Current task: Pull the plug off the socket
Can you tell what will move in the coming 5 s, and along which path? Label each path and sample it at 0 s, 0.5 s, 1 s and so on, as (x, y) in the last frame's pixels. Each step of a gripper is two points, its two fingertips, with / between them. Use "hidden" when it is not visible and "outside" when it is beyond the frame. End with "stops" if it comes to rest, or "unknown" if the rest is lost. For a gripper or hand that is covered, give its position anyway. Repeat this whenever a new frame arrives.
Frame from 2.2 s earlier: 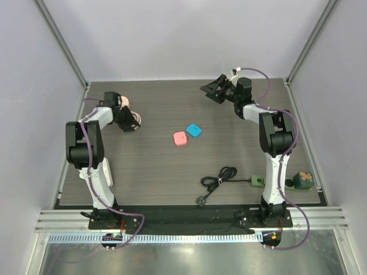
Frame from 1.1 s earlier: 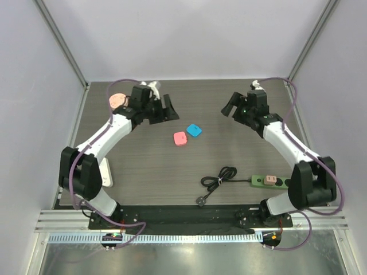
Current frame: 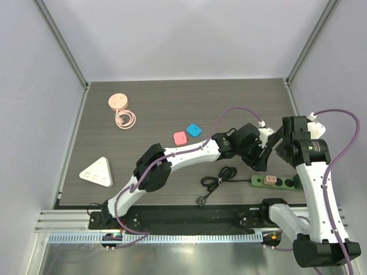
robot's left gripper: (258, 162)/(266, 169) (253, 168)/(255, 171) (262, 165)/(262, 166) (257, 176)/(257, 176) (259, 180)/(259, 180) (259, 179)/(259, 179) (260, 178)/(260, 178) (260, 178)/(261, 178) (262, 178)/(262, 178) (264, 175)/(264, 175) (256, 173)/(256, 174)
robot's right gripper: (274, 146)/(294, 162) (264, 156)/(277, 174) (266, 166)/(274, 183) (265, 167)/(272, 183) (267, 171)/(273, 186) (267, 173)/(271, 185) (267, 177)/(269, 184) stops

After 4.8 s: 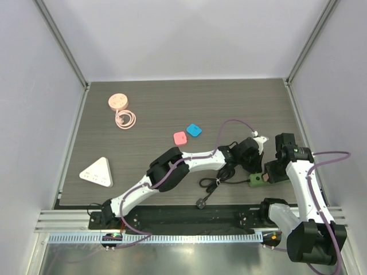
small beige-pink plug: (268, 177) (266, 179) (266, 179) (266, 179) (266, 179) (266, 179) (266, 179) (267, 178) (271, 166) (271, 162) (258, 146)
robot's left gripper: (260, 173)/(261, 173) (244, 167)/(249, 170) (249, 176)/(250, 177) (255, 184)/(255, 184) (256, 190)/(256, 190) (259, 176)/(259, 176) (258, 179)/(258, 179) (261, 177)/(261, 177) (264, 178)/(264, 178) (257, 176)/(257, 177) (232, 156)/(237, 161)
robot's right gripper: (266, 174)/(269, 181) (264, 177)/(267, 184) (265, 177)/(268, 184) (265, 178)/(267, 184) (264, 176)/(266, 182) (264, 177)/(266, 183) (264, 177)/(266, 184) (264, 177)/(266, 183) (267, 173)/(270, 180) (272, 161)/(274, 167) (265, 151)/(268, 157)

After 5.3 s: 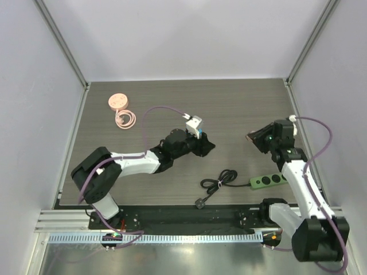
small beige-pink plug: (251, 137) (215, 128) hidden hidden (215, 122) stops
robot's left gripper: (208, 140)/(214, 144) (188, 138)/(195, 139) (188, 136)/(195, 137) (188, 136)/(195, 138) (203, 140)/(209, 142) (234, 162)/(239, 165) (261, 181)/(265, 183) (265, 183)/(269, 185) (268, 183)/(272, 187) stops
robot's right gripper: (249, 135)/(253, 140) (211, 128)/(215, 132) (205, 125)/(210, 129) (205, 125)/(214, 132) (218, 122)/(229, 128) (246, 133)/(259, 144) (266, 150)/(281, 162) (281, 141)/(298, 158) (298, 157)/(312, 176) (293, 156)/(308, 174) (296, 160)/(307, 177)

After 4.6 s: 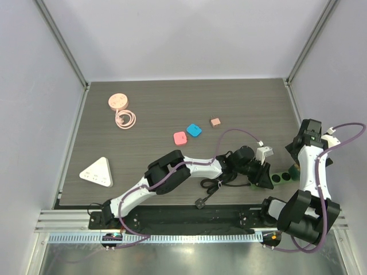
green power strip: (279, 179) (279, 179) (279, 179) (279, 179) (279, 179) (279, 178) (277, 174) (275, 173) (273, 175) (271, 176) (271, 178)
dark green cube plug: (298, 171) (298, 171) (298, 171) (298, 171) (298, 171) (299, 171) (297, 167) (296, 166) (294, 167) stops
robot's left gripper: (269, 183)/(273, 186) (270, 184)/(274, 187) (272, 178)/(276, 181) (272, 176)/(276, 179) (272, 179)/(274, 180) (272, 180)/(272, 180) (271, 186)/(274, 190) (259, 184)/(263, 190) (258, 158)/(264, 165) (267, 178)/(272, 184) (267, 181)/(272, 184)
robot's right gripper: (294, 156)/(308, 174) (296, 161)/(307, 178) (296, 165)/(305, 180) (296, 166)/(303, 178) (296, 166)/(303, 178) (296, 166)/(302, 178) (294, 162)/(301, 175) (293, 160)/(300, 174) (290, 161)/(297, 174) (288, 162)/(295, 175) (288, 163)/(295, 176)

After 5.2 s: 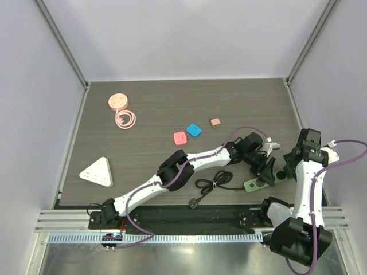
green power strip: (272, 178) (271, 177) (267, 177) (269, 177) (262, 178) (262, 180) (263, 180) (265, 181) (264, 181) stops
dark green cube plug: (292, 170) (292, 168) hidden (290, 165) (282, 165) (281, 169) stops
robot's left gripper: (268, 182)/(273, 184) (269, 183)/(274, 185) (266, 181)/(270, 182) (268, 182)/(272, 184) (261, 183)/(265, 184) (260, 185)/(264, 186) (263, 183)/(267, 185) (266, 184)/(270, 185) (263, 179)/(269, 180) (265, 176)/(270, 176) (270, 181)/(273, 181)
robot's right gripper: (289, 164)/(296, 178) (287, 162)/(295, 175) (283, 156)/(292, 169) (288, 161)/(297, 174) (279, 160)/(289, 172) (278, 163)/(287, 175) (283, 161)/(292, 174) (285, 163)/(295, 176) (281, 164)/(291, 176) stops

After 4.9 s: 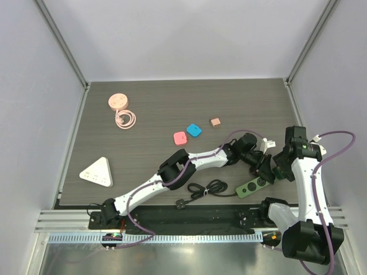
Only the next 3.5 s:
dark green cube plug: (282, 171) (290, 160) (293, 158) (289, 156) (264, 142) (233, 126) (228, 115) (230, 118)
robot's left gripper: (270, 182)/(273, 182) (272, 179)/(275, 179) (266, 178)/(269, 178) (252, 175)/(261, 180) (218, 135)/(227, 139) (205, 131)/(214, 132) (206, 132)/(214, 132) (204, 137)/(214, 138)
robot's right gripper: (279, 166)/(288, 178) (285, 160)/(294, 173) (290, 154)/(300, 167) (288, 149)/(298, 162) (264, 139)/(273, 150) (232, 123)/(240, 131) (228, 113)/(233, 122) (229, 120)/(241, 132)

